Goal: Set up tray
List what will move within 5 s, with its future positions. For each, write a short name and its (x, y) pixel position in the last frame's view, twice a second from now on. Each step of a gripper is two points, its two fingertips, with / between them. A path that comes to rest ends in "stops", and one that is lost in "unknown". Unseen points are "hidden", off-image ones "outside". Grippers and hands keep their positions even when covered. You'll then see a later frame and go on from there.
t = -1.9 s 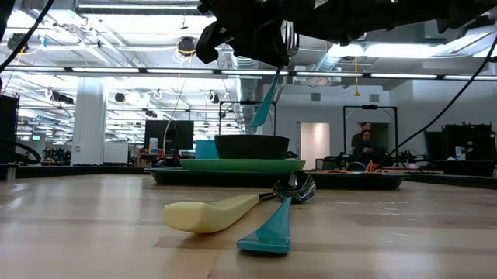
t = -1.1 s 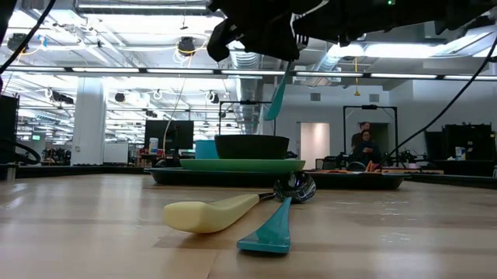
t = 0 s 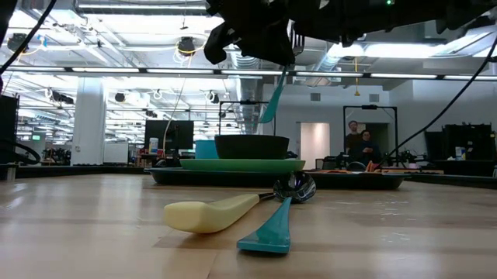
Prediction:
fork with teal handle: (282, 76) (283, 77) (286, 78) (304, 69) (334, 71) (346, 87) (341, 105) (337, 123) (332, 144) (333, 160) (333, 164)
robot's left gripper: (290, 62)/(291, 62) (291, 63)/(292, 62) (287, 61)/(297, 57) (285, 56)/(300, 50) (290, 58)/(305, 52) outside outside outside outside outside outside
robot's right gripper: (294, 28)/(295, 31) (294, 29)/(294, 29) (295, 29)/(295, 29) (309, 21)/(309, 21) (331, 34)/(331, 34) (332, 53)/(332, 53) (324, 88)/(324, 88) (323, 105)/(323, 105) (315, 130)/(315, 130) (320, 152)/(320, 152) (321, 153)/(321, 153)

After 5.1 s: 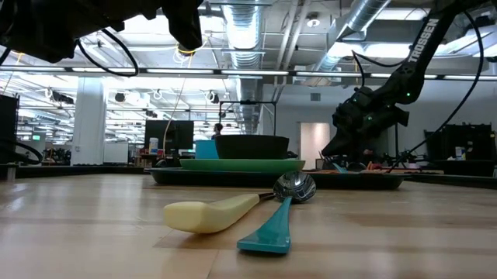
robot's left gripper: outside outside outside outside outside outside outside outside (292, 64)/(300, 49) (288, 68)/(297, 51) (250, 29)/(252, 12)
robot's right gripper: (321, 153)/(321, 153) (321, 153)/(321, 153) (320, 160)/(320, 160) (320, 160)/(320, 160) (319, 159)/(320, 161) (320, 159)/(320, 161) (318, 147)/(319, 149) (308, 86)/(308, 89) (331, 58)/(329, 63) (359, 85)/(355, 89) (350, 80)/(346, 85)

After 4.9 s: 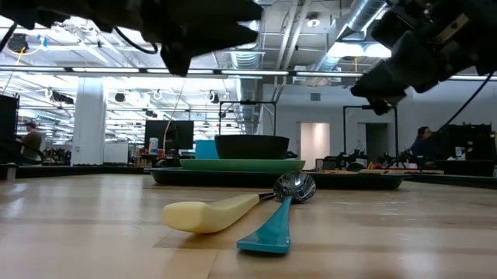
robot's left gripper: (261, 37)/(267, 20) (182, 45)/(177, 36) (162, 41)/(154, 29) (157, 38)/(148, 22) (148, 66)/(140, 56) (145, 74)/(136, 65) stops
robot's right gripper: (357, 85)/(353, 90) (324, 88)/(321, 92) (308, 123)/(307, 127) (305, 123)/(304, 128) (315, 160)/(315, 164) (306, 162)/(306, 166) (306, 161)/(308, 170) (304, 171)/(307, 181) (300, 172)/(303, 181) (300, 171)/(301, 177) (300, 172)/(301, 176)

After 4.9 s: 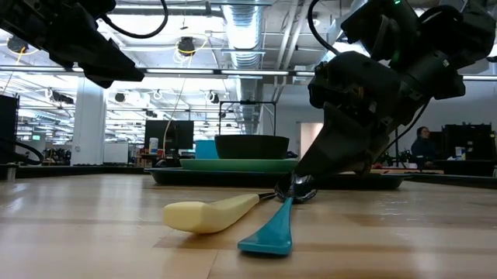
spoon with teal handle: (281, 215) (301, 218) (326, 222) (330, 203) (327, 167) (337, 160) (335, 140) (336, 142) (322, 156) (312, 164) (312, 168)
robot's right gripper: (300, 172)/(301, 176) (301, 174)/(301, 175) (302, 175)/(302, 175) (299, 172)/(299, 172) (313, 113)/(313, 113) (325, 119)/(325, 120) (325, 110)/(325, 110) (330, 112)/(330, 112) (317, 139)/(317, 139) (305, 153)/(305, 153) (307, 160)/(307, 160)

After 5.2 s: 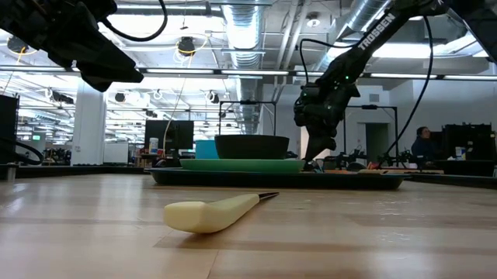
robot's left gripper: (144, 77)/(136, 67) (144, 78)/(136, 67) (144, 78)/(136, 68) (143, 78)/(136, 69) (144, 76)/(137, 65) (147, 74)/(143, 61) (156, 70)/(157, 56) (189, 93)/(193, 77) (248, 97)/(261, 86) (272, 99)/(299, 88) (240, 157)/(267, 157)
robot's right gripper: (306, 159)/(306, 159) (306, 160)/(306, 161) (305, 159)/(306, 160) (306, 112)/(307, 114) (306, 71)/(306, 74) (312, 40)/(310, 43) (328, 98)/(326, 97) (364, 73)/(359, 74) outside outside outside

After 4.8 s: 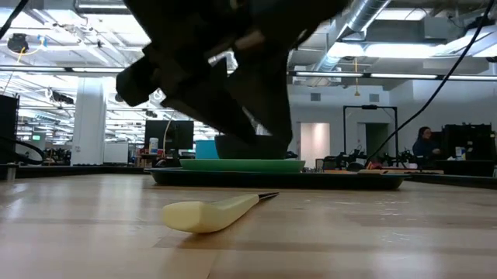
knife with pale yellow handle: (215, 212) (215, 212) (215, 212) (211, 211) (207, 210) (200, 207) (239, 180) (252, 131) (264, 83) (270, 51) (269, 48)
robot's left gripper: (260, 142)/(289, 140) (249, 167)/(277, 168) (250, 179)/(278, 180) (241, 209)/(266, 213) (245, 210)/(260, 213) (251, 208)/(259, 210) (286, 182)/(293, 183) (320, 103)/(326, 103) (313, 60)/(319, 61) (307, 26)/(313, 27) (307, 24)/(313, 26)

